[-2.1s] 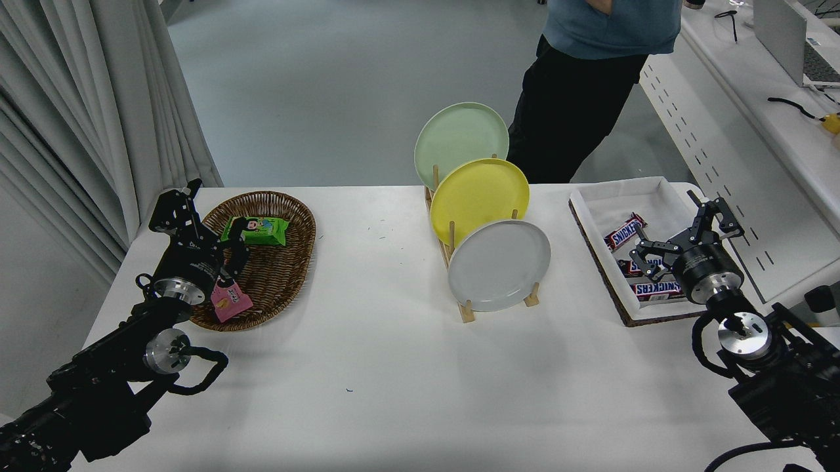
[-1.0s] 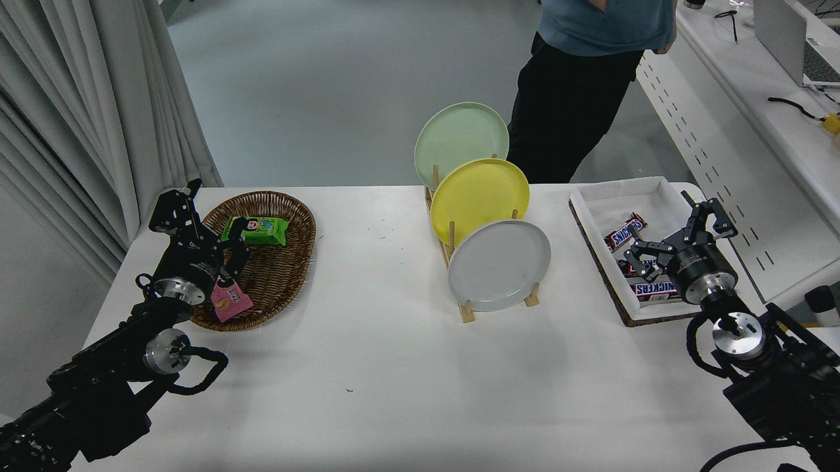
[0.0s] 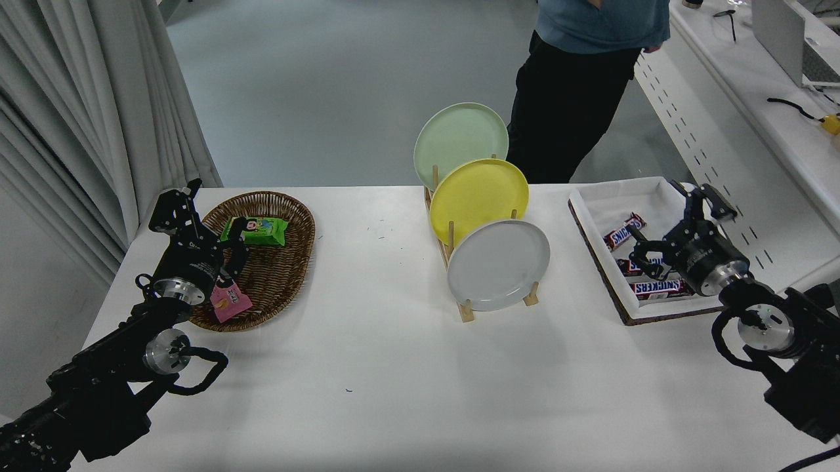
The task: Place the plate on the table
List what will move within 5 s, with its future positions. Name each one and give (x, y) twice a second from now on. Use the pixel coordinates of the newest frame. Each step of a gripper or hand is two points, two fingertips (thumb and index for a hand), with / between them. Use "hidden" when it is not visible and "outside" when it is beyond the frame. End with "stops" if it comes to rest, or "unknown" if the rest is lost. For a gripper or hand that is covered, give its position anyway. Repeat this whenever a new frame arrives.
robot's right gripper: (674, 181)/(634, 222) (663, 171)/(647, 221) (658, 168)/(651, 222) (645, 165)/(641, 219) (640, 158)/(633, 214) (604, 168)/(602, 224) (565, 184)/(568, 240) (531, 167)/(530, 223) (524, 170)/(523, 225) (508, 179)/(508, 233) (511, 171)/(505, 224)

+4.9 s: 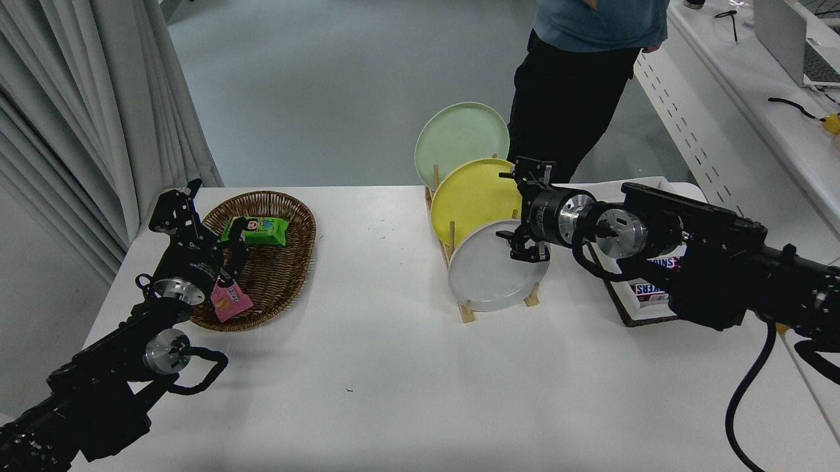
grey plate: (499, 265) (499, 265) (499, 265) (499, 265) (499, 265) (499, 265) (499, 265) (499, 264) (500, 263) (503, 262) (502, 238)
robot's right gripper: (508, 172)/(504, 226) (517, 174)/(511, 220) (506, 181)/(502, 218) (504, 196)/(501, 225) (507, 204)/(505, 228) (508, 208)/(506, 224) (510, 209)/(509, 221) (512, 209)/(511, 217) (515, 208)/(515, 213) (519, 211)/(519, 211) (522, 186)/(522, 186)

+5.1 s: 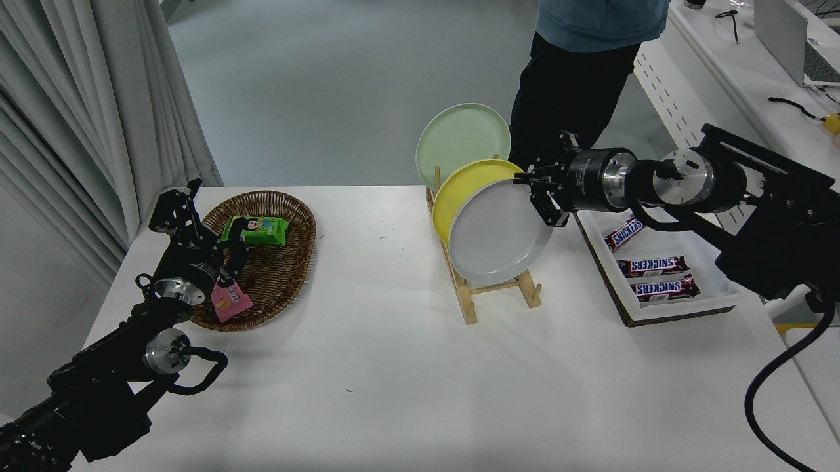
grey plate: (501, 232) (500, 178) (488, 153) (441, 223) (411, 328) (399, 347) (381, 371) (379, 383) (385, 386) (390, 383) (397, 371)
person's hand: outside outside outside outside outside outside outside outside (654, 13)/(651, 22) (713, 38)/(710, 51) outside
robot's right gripper: (522, 177)/(522, 177) (525, 115)/(525, 115) (526, 68)/(526, 68) (465, 162)/(465, 162) (439, 273)/(439, 273) (431, 293)/(431, 293) (417, 315)/(417, 315) (418, 327)/(418, 327) (432, 346)/(432, 346) (440, 350)/(440, 350) (449, 348)/(449, 348)

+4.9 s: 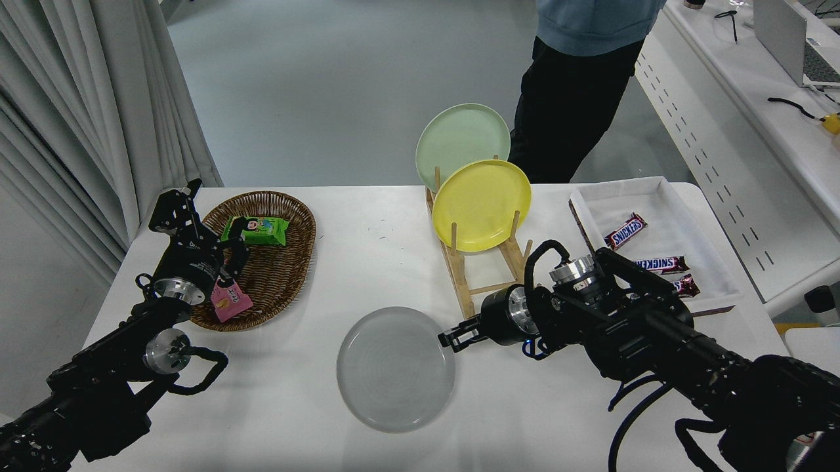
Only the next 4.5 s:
grey plate: (396, 370) (400, 379) (400, 382) (404, 390) stops
robot's right gripper: (447, 346)/(447, 346) (451, 356)/(451, 356) (451, 359)/(451, 359) (457, 356)/(448, 362) (476, 344)/(441, 368) (452, 350)/(419, 381) (436, 305)/(412, 351) (443, 216)/(424, 267) (543, 103)/(500, 146) (625, 99)/(575, 141)

